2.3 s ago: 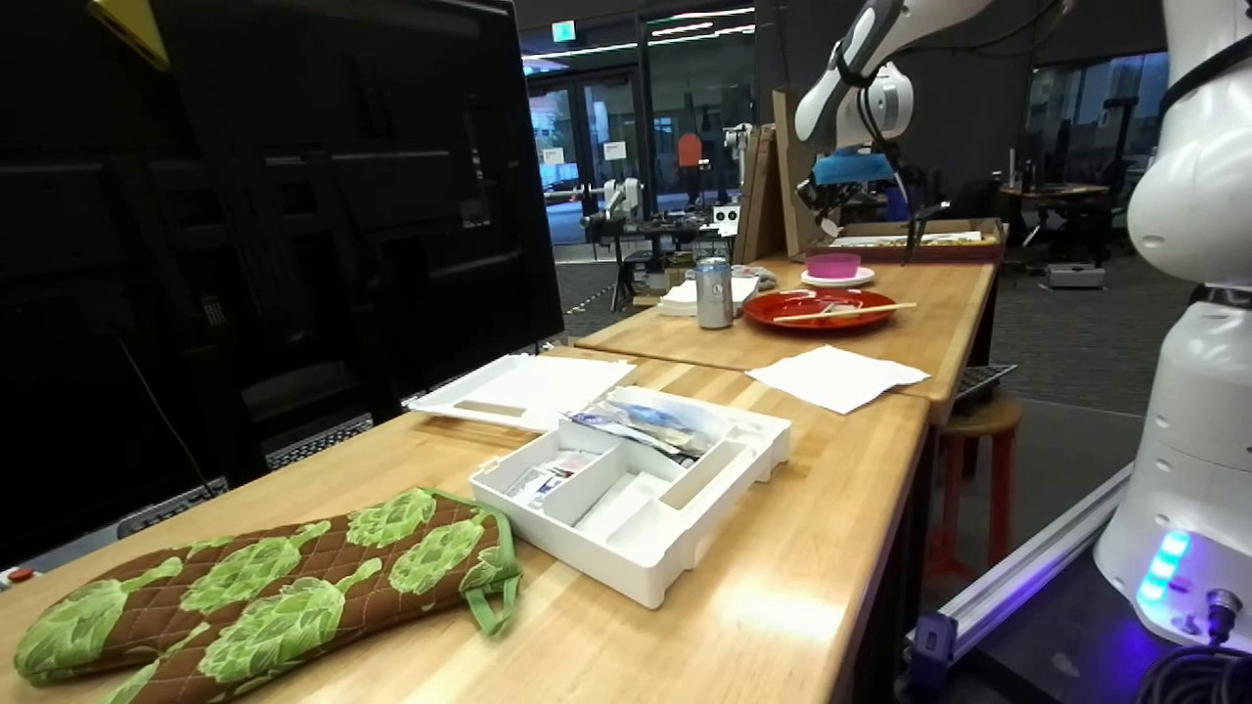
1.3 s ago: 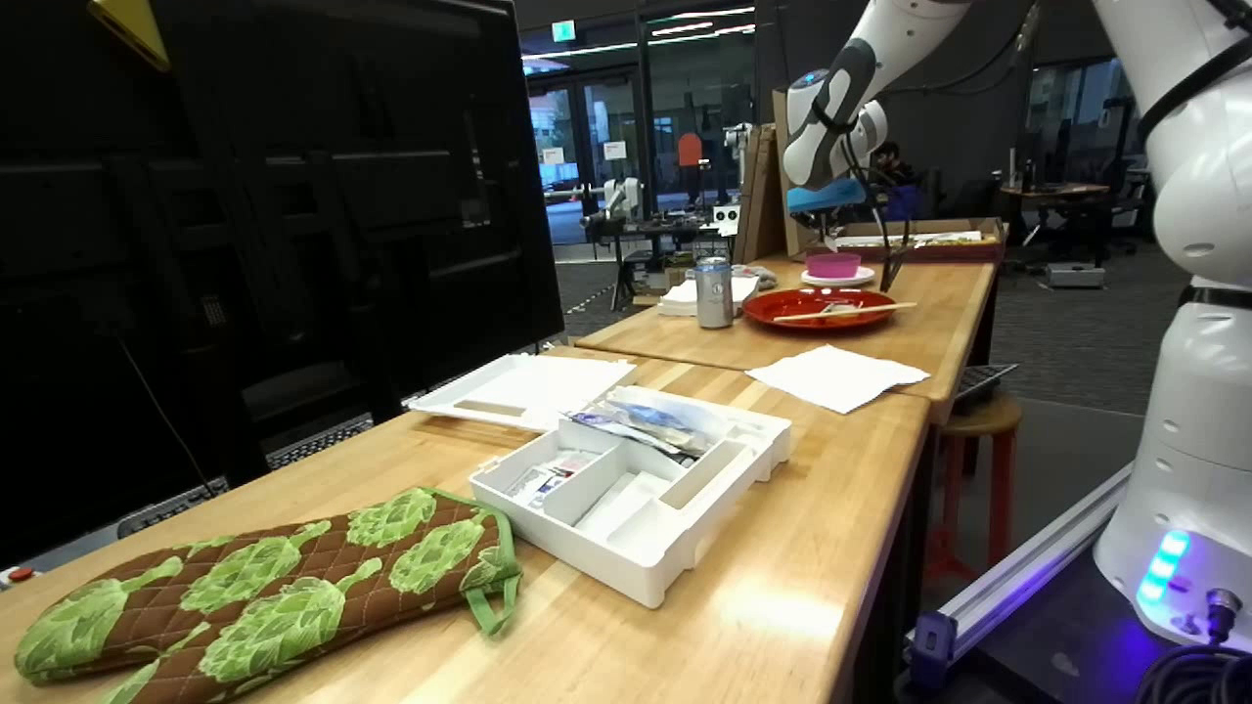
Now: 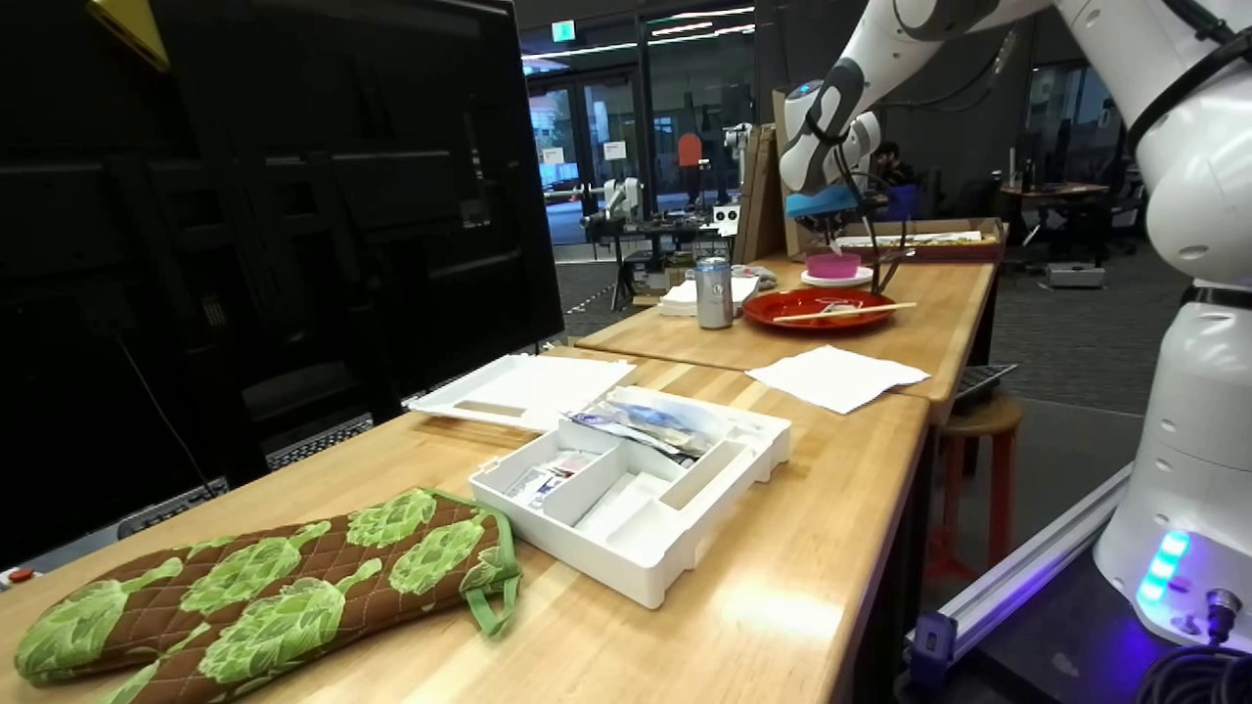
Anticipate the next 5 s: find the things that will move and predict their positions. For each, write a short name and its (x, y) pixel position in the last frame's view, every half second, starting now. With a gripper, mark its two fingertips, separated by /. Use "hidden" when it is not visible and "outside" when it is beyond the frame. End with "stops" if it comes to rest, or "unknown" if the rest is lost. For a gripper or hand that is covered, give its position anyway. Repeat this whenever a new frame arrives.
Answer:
gripper: (833, 241)/(831, 242) (832, 252)/(830, 252) (837, 259)/(822, 260) (843, 252)/(809, 256) (839, 247)/(801, 249) (837, 207)/(796, 212) (840, 194)/(800, 209) (863, 201)/(831, 226) (866, 219)/(852, 249) (863, 226)/(855, 256) (846, 240)/(846, 267)

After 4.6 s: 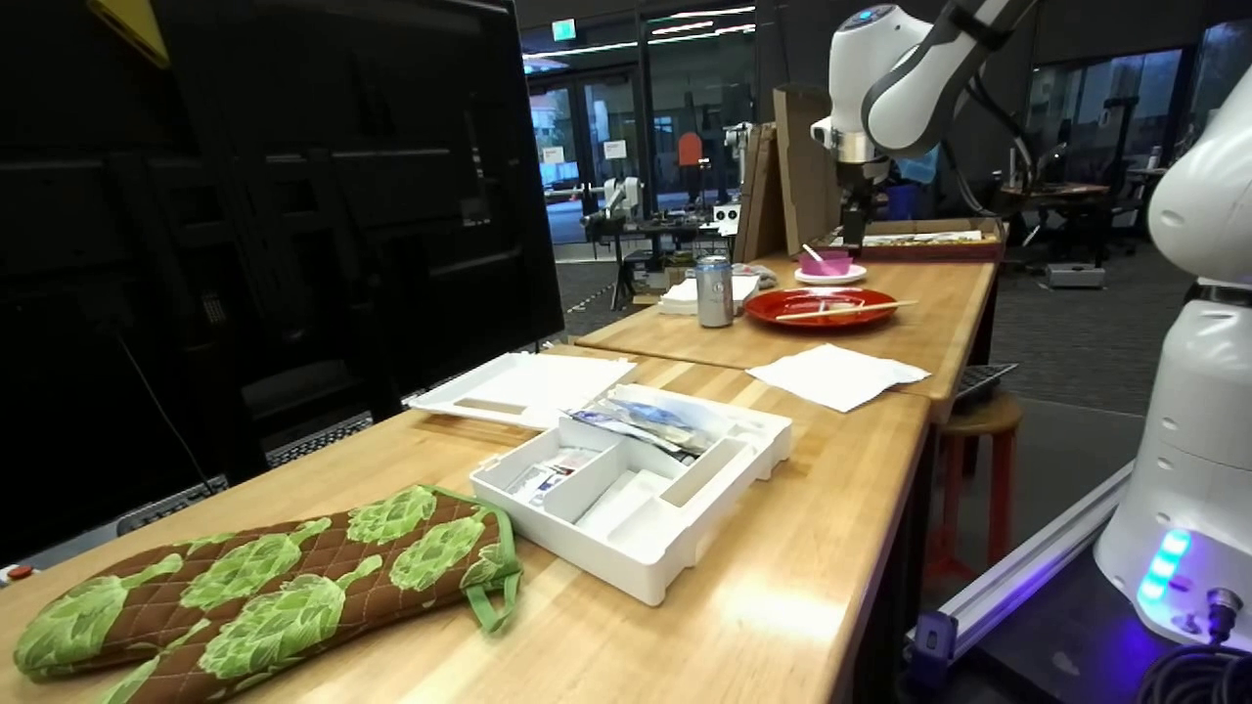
gripper: (864, 226)/(855, 256) (840, 245)/(844, 271) (826, 269)/(849, 287) (830, 285)/(865, 296) (825, 298)/(855, 311) (819, 302)/(839, 319) (820, 300)/(835, 319) (829, 300)/(842, 318) (832, 305)/(843, 322) (831, 309)/(836, 318) (833, 312)/(833, 312)

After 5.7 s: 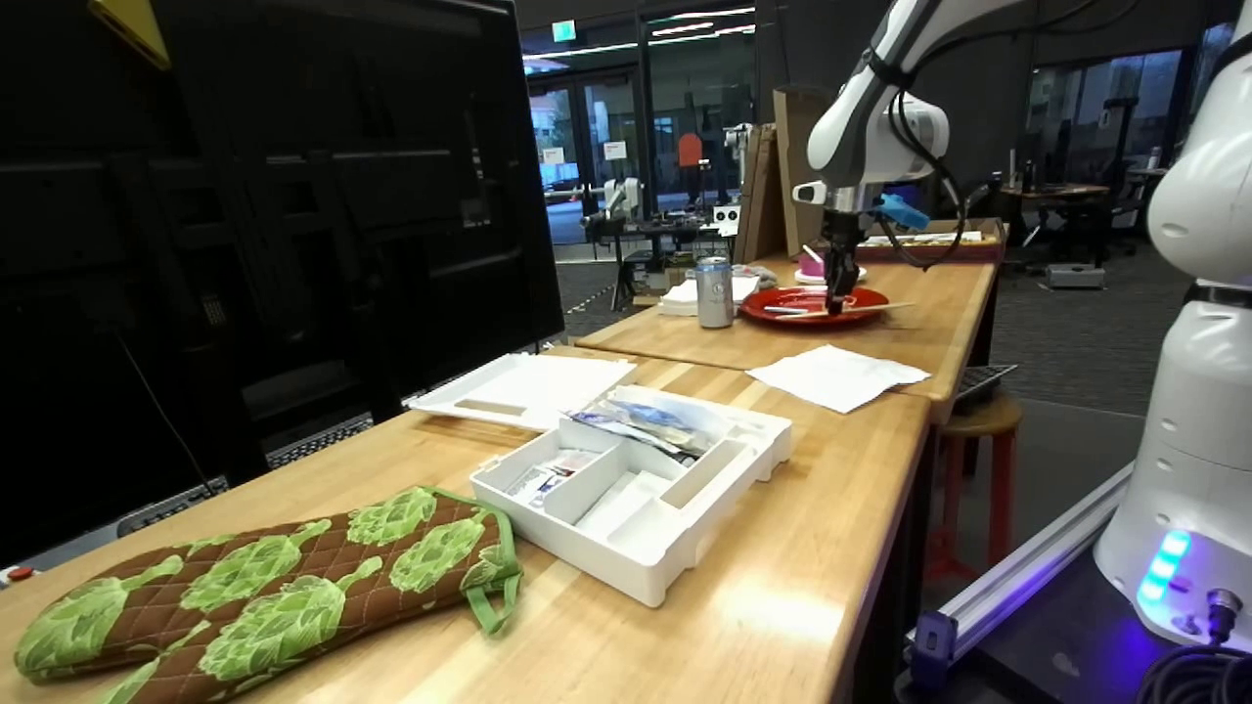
gripper: (831, 309)/(834, 314) (828, 300)/(838, 316) (825, 291)/(838, 310) (819, 291)/(834, 306) (819, 301)/(834, 314) (818, 306)/(832, 318) (818, 309)/(827, 317) (822, 313)/(822, 314) (822, 313)/(822, 313) (831, 298)/(831, 299) (831, 279)/(836, 283)

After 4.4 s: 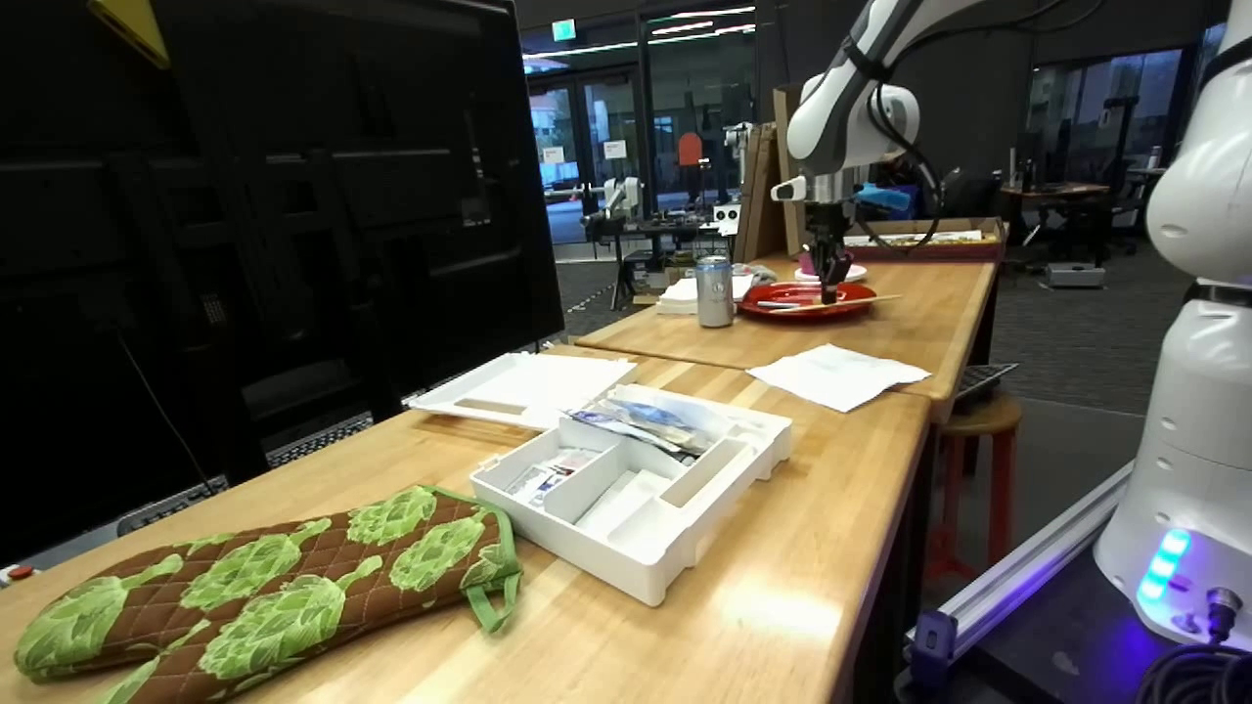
gripper: (829, 304)/(829, 304) (832, 280)/(834, 282) (828, 273)/(840, 284) (789, 289)/(807, 299) (749, 291)/(766, 298) (765, 289)/(774, 296) (789, 293)/(794, 301) (793, 295)/(796, 307) (796, 290)/(798, 305) (800, 295)/(802, 310) (803, 297)/(807, 314)

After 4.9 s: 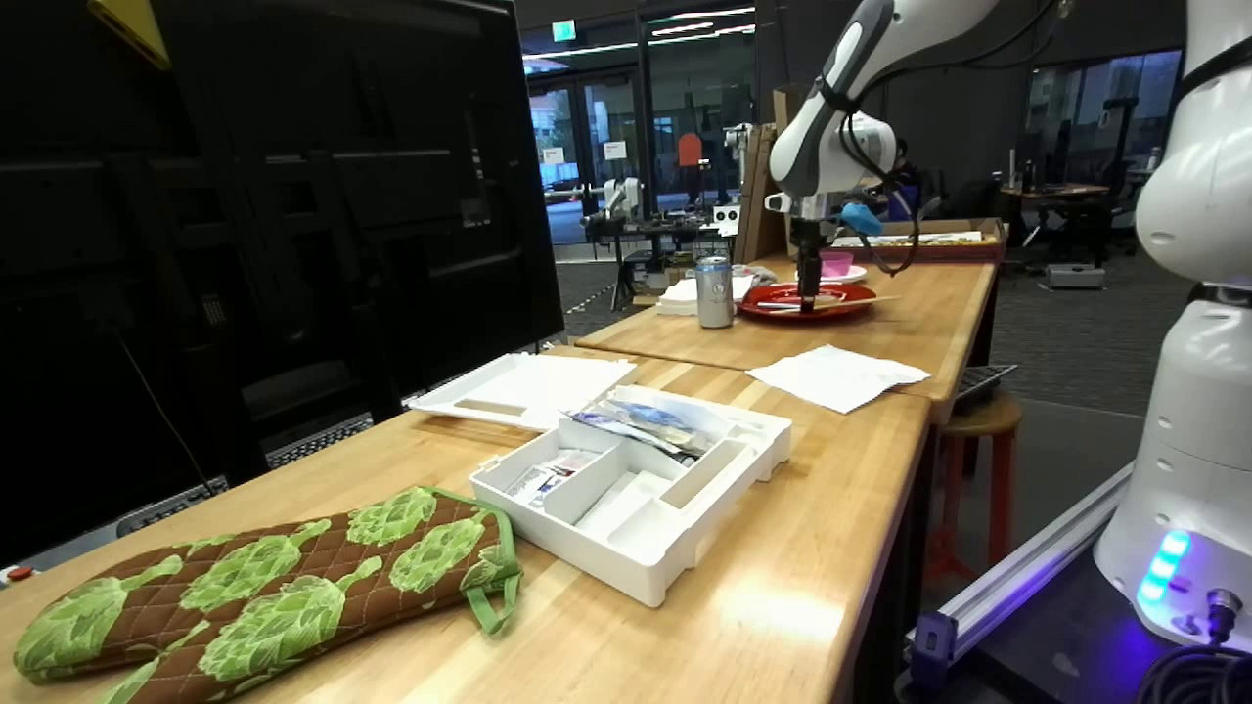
wooden chopstick: (835, 305) (835, 305) (833, 303) (830, 296) (832, 287) (849, 280) (878, 281) (900, 279) (914, 274) (902, 299) (902, 299)
gripper: (803, 298)/(807, 314) (803, 298)/(808, 314) (805, 305)/(807, 312) (806, 301)/(806, 302) (806, 288)/(806, 289) (820, 279)/(820, 280) (847, 278)/(846, 279) (882, 280)/(881, 281) (889, 273)/(888, 273) (881, 258)/(875, 262) (857, 247)/(848, 258)

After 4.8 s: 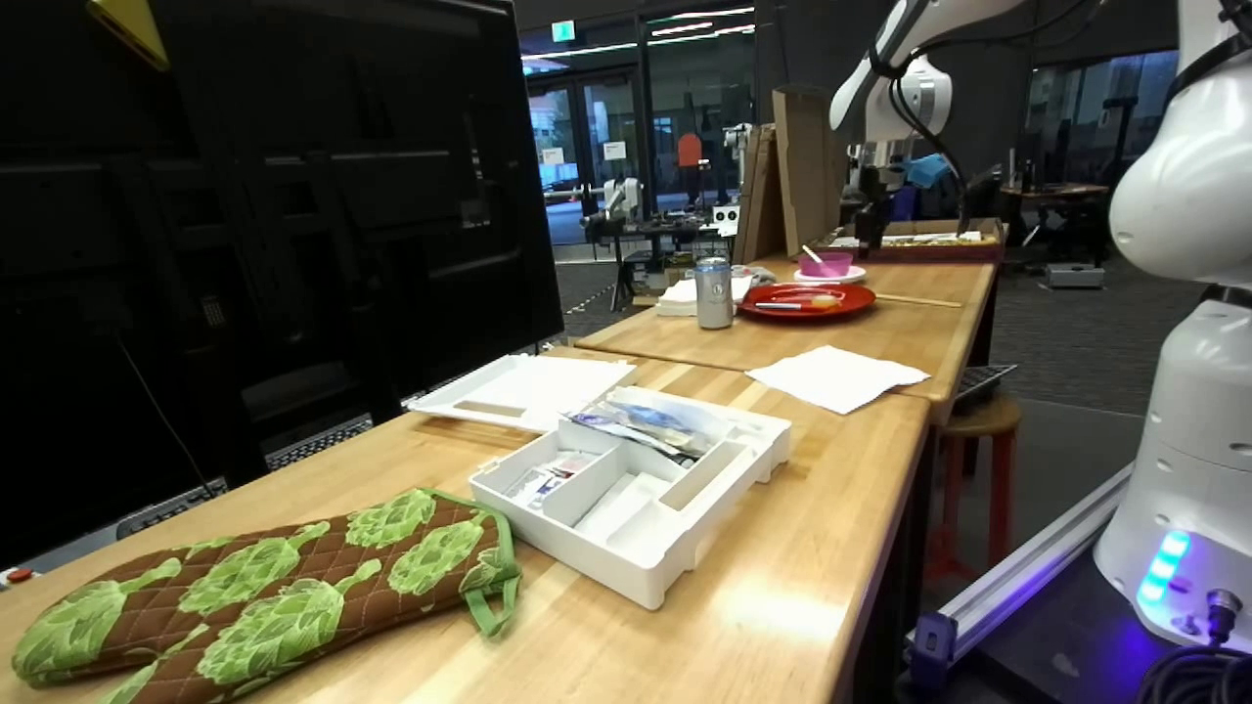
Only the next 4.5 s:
gripper: (874, 249)/(864, 258) (819, 253)/(818, 268) (792, 269)/(805, 282) (796, 278)/(815, 287) (802, 280)/(819, 289) (827, 277)/(836, 289) (822, 281)/(829, 297) stops

